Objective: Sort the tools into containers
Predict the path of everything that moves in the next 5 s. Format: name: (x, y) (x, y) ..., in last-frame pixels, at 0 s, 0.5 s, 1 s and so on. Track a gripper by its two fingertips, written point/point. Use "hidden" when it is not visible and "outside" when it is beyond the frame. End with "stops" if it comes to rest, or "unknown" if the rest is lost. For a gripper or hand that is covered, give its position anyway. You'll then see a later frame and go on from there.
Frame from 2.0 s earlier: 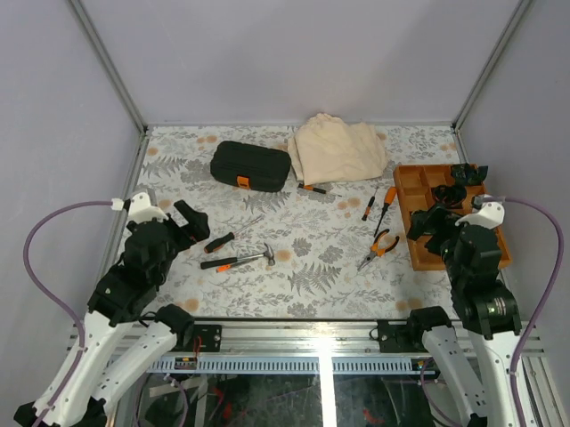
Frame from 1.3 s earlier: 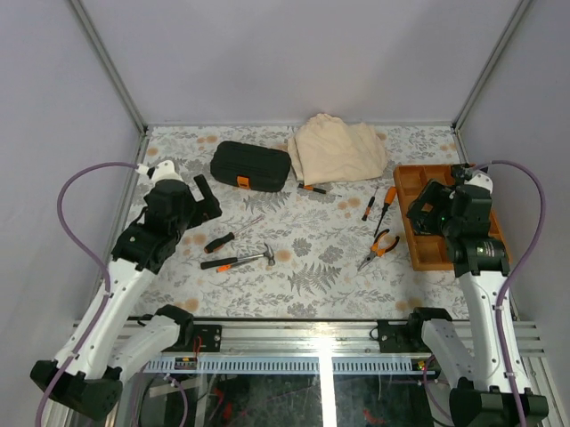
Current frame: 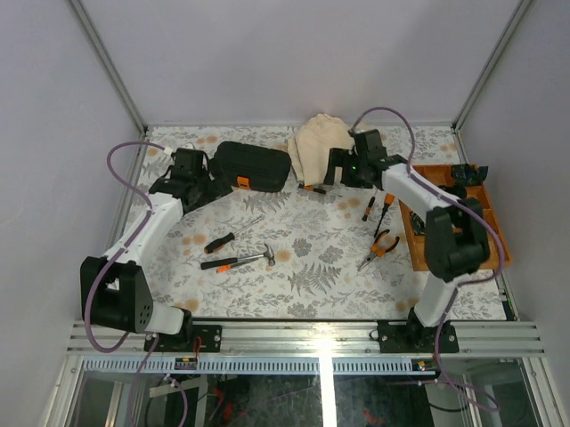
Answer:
black tool case with orange latch: (250, 166) (250, 166) (250, 166) (247, 169) (249, 172) (266, 184) (285, 205) (299, 221) stops
robot's left gripper: (199, 203)/(226, 189) (197, 204)/(224, 191) (195, 204)/(223, 191) (195, 206)/(223, 192) (192, 205)/(219, 191) (191, 203)/(217, 189) (192, 204)/(217, 189) (190, 201)/(216, 186) (187, 196)/(212, 179) (182, 195)/(208, 178) (179, 196)/(205, 178)
robot's right gripper: (325, 182)/(350, 184) (290, 150)/(311, 149) (271, 152)/(287, 150) (264, 160)/(277, 158) (272, 165)/(277, 165) (290, 183)/(295, 182) (315, 218)/(320, 217) (327, 229)/(350, 224) (322, 195)/(347, 191) (310, 211)/(325, 209) (307, 210)/(319, 208)

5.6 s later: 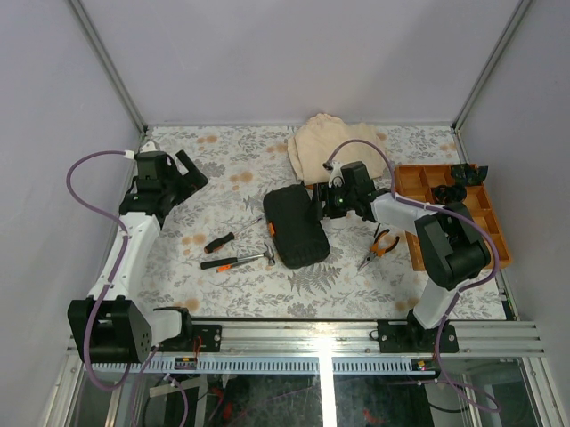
black tool case with orange latch: (297, 226) (296, 227) (295, 228) (294, 229) (300, 232) (306, 234) (312, 236) stops
robot's left gripper: (178, 196)/(203, 177) (181, 196)/(205, 178) (183, 196)/(207, 178) (184, 195)/(208, 178) (186, 196)/(210, 178) (202, 213)/(222, 194) (223, 223)/(245, 207) (263, 240)/(284, 228) (274, 246)/(292, 230) (282, 242)/(296, 226) (289, 241)/(300, 226)
robot's right gripper: (305, 216)/(319, 214) (304, 219)/(320, 217) (303, 210)/(319, 207) (301, 214)/(316, 212) (302, 214)/(313, 213) (308, 218)/(318, 218) (324, 221)/(333, 222) stops

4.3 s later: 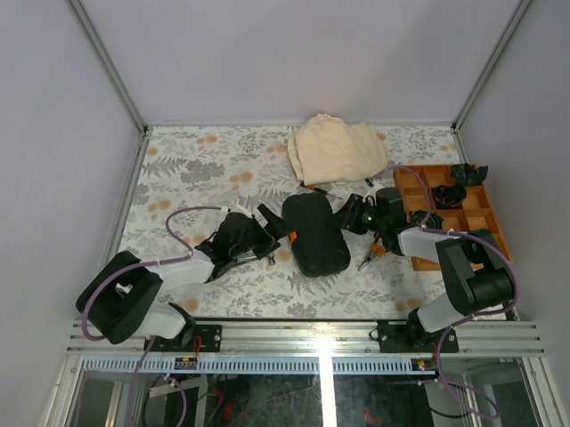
robot's left gripper: (280, 242)/(296, 225) (287, 241)/(299, 226) (291, 239)/(301, 226) (294, 234)/(305, 223) (294, 231)/(307, 221) (292, 233)/(306, 222) (290, 235)/(304, 225) (283, 245)/(297, 236) (284, 245)/(295, 238) (277, 254)/(294, 241) (283, 251)/(298, 237)

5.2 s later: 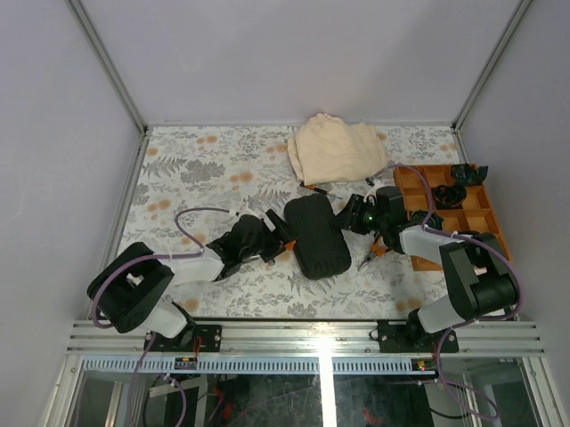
robot's left gripper: (286, 246)/(301, 232) (287, 249)/(301, 235) (288, 246)/(300, 236) (287, 244)/(297, 235) (287, 242)/(296, 235) (288, 240)/(294, 235) (280, 248)/(283, 245) (278, 250)/(281, 247) (280, 245)/(285, 241) stops
robot's right gripper: (332, 221)/(341, 224) (332, 221)/(340, 224) (332, 221)/(340, 224) (332, 221)/(341, 223) (333, 221)/(341, 223) (333, 221)/(341, 223) (332, 222)/(341, 224) (332, 221)/(341, 224) (333, 221)/(341, 223) (339, 221)/(353, 223) (335, 222)/(354, 221)

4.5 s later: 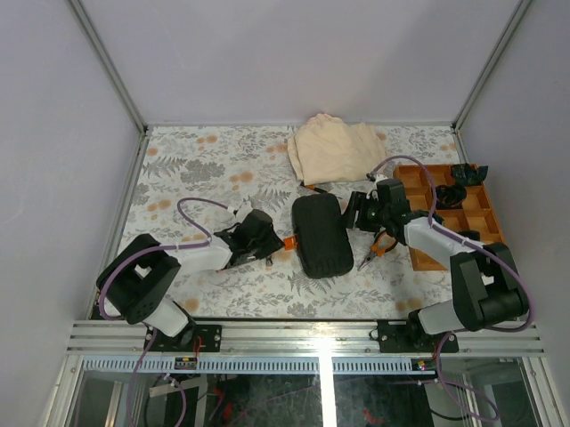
claw hammer with black grip: (238, 259) (238, 259) (238, 259) (238, 259) (237, 255) (237, 248) (236, 242) (235, 241) hidden hidden hidden
robot's left gripper: (275, 247)/(282, 243) (278, 245)/(286, 241) (272, 244)/(282, 239) (264, 251)/(276, 246) (266, 252)/(278, 246) (271, 243)/(282, 238) (258, 230)/(270, 224) (268, 243)/(279, 238) (280, 243)/(287, 240) (284, 241)/(288, 239) (285, 240)/(287, 239)
robot's right gripper: (339, 221)/(354, 223) (334, 223)/(354, 221) (334, 226)/(359, 222) (316, 236)/(344, 229) (298, 253)/(326, 242) (297, 248)/(323, 238) (301, 250)/(327, 240) (301, 246)/(327, 237) (303, 247)/(327, 239) (302, 249)/(328, 240) (298, 251)/(325, 238)

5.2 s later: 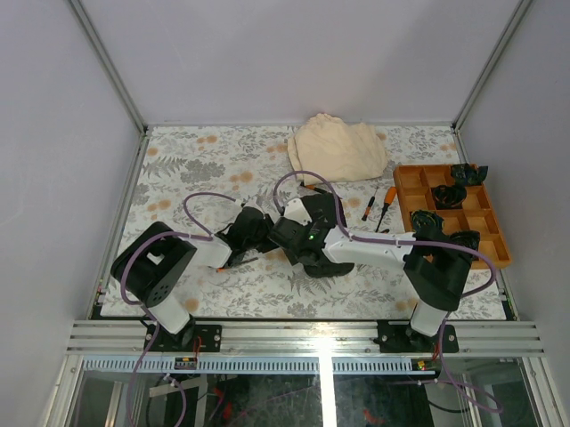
black tool case with orange latch: (323, 236) (327, 234) (328, 234) (328, 234) (328, 233) (329, 231) (331, 228) (333, 228) (335, 227) (335, 232) (330, 235)
robot's left gripper: (285, 240)/(287, 239) (286, 239)/(288, 238) (286, 238)/(288, 237) (286, 238)/(288, 237) (286, 238)/(288, 237) (286, 238)/(287, 238) (286, 239)/(287, 238) (285, 239)/(286, 239) (278, 243)/(279, 242) (269, 246)/(270, 245) (262, 249)/(263, 249)
robot's right gripper: (301, 249)/(326, 236) (308, 242)/(334, 231) (313, 238)/(342, 226) (305, 250)/(330, 235) (306, 249)/(330, 235) (313, 238)/(341, 226) (334, 230)/(365, 223) (355, 232)/(386, 230) (370, 228)/(400, 231) (377, 232)/(406, 236) (379, 234)/(399, 237)

